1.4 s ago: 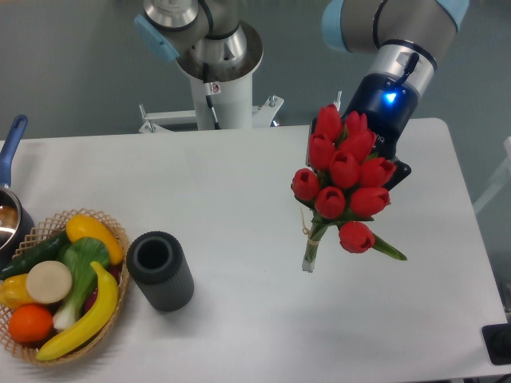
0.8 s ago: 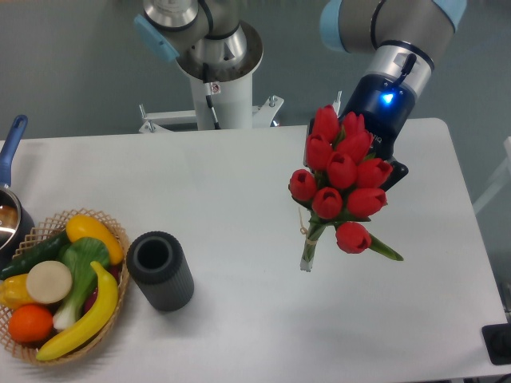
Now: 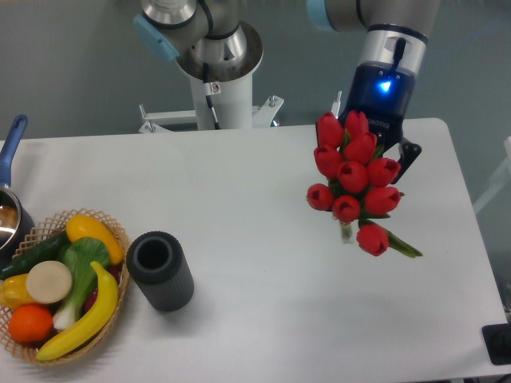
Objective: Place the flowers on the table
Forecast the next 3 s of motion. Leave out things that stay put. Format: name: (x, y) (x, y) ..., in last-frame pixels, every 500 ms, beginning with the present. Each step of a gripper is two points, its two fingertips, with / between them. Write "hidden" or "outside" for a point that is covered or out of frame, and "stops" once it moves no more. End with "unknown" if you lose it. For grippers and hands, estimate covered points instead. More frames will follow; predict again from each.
bouquet of red tulips: (358, 184) (352, 202) (325, 236) (303, 263) (288, 280) (279, 291) (271, 285)
gripper: (362, 210)/(332, 201) (375, 210)/(345, 207) (349, 237)/(321, 233) (326, 256)/(301, 250) (311, 277)/(288, 269) (304, 285)/(278, 275) (314, 285)/(272, 269)

